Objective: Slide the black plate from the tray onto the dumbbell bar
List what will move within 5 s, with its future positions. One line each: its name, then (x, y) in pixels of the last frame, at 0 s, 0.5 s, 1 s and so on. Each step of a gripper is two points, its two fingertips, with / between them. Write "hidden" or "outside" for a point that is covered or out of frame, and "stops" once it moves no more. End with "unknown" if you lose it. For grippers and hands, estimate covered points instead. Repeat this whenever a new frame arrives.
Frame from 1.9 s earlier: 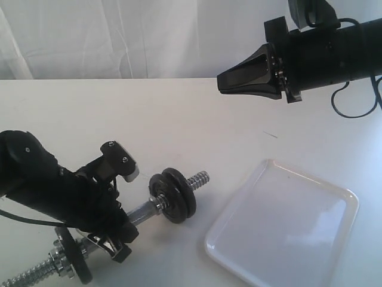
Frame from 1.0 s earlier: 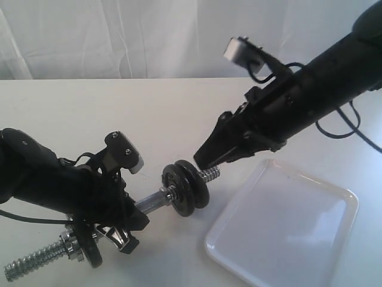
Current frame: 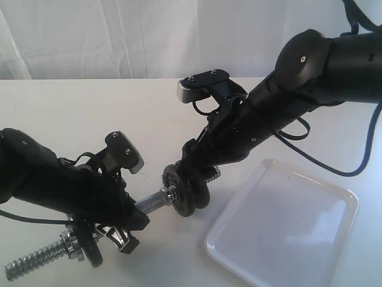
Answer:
dumbbell bar with plates: (122, 218) (122, 218) (122, 218) (122, 220) (123, 221) (128, 217) (141, 198) (164, 188) (188, 181) (193, 176) (194, 177)
black weight plate: (193, 184) (193, 184) (189, 185) (184, 187) (181, 185) (182, 177) (190, 162) (207, 157) (230, 150) (232, 146) (232, 146)
robot's left gripper: (138, 205)/(149, 219) (138, 205)/(149, 219) (139, 205)/(150, 218) (139, 205)/(150, 218) (140, 204)/(151, 218) (140, 204)/(152, 217) (150, 183)/(162, 195) (171, 179)/(183, 189) (197, 173)/(209, 182) (203, 167)/(216, 172) (205, 170)/(218, 175)
robot's right gripper: (179, 176)/(208, 158) (173, 193)/(202, 173) (178, 198)/(193, 187) (171, 200)/(187, 190) (159, 211)/(192, 192) (172, 193)/(214, 169) (239, 148)/(284, 122) (277, 110)/(331, 85) (310, 93)/(370, 68) (317, 88)/(379, 63) (318, 87)/(379, 63)

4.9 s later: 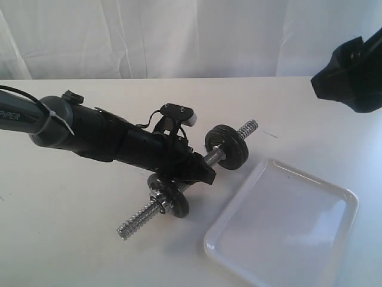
dumbbell bar with plates: (193, 176) (198, 180) (199, 182) (200, 184) (201, 184) (201, 184) (201, 184) (201, 184) (200, 183) stops
black weight plate: (230, 145) (236, 150) (238, 152) (239, 155) (239, 155) (239, 155) (240, 155) (240, 154) (239, 153) stops
robot's left gripper: (203, 168)/(217, 172) (208, 174)/(222, 178) (209, 179)/(222, 183) (211, 182)/(224, 186) (211, 182)/(225, 186) (211, 182)/(225, 186) (211, 182)/(225, 186) (211, 182)/(225, 186) (212, 180)/(227, 183) (211, 178)/(228, 183) (208, 177)/(232, 183)

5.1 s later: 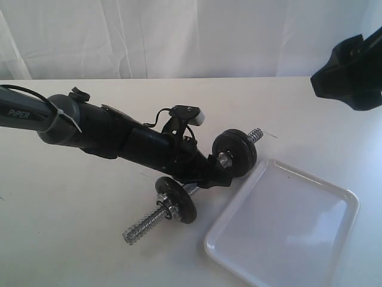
robot's left gripper: (208, 177)/(232, 183) (208, 177)/(232, 184) (175, 153)/(200, 160) (80, 108)/(82, 108) outside outside outside outside outside outside outside
robot's right gripper: (317, 86)/(380, 64) (317, 86)/(380, 64) (318, 86)/(380, 63) (364, 74)/(364, 74) outside outside stops

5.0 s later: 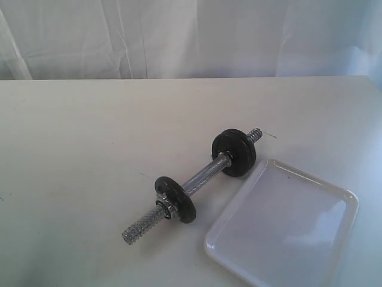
robot's right gripper: outside outside outside outside outside outside outside outside outside (359, 256)/(359, 256) outside

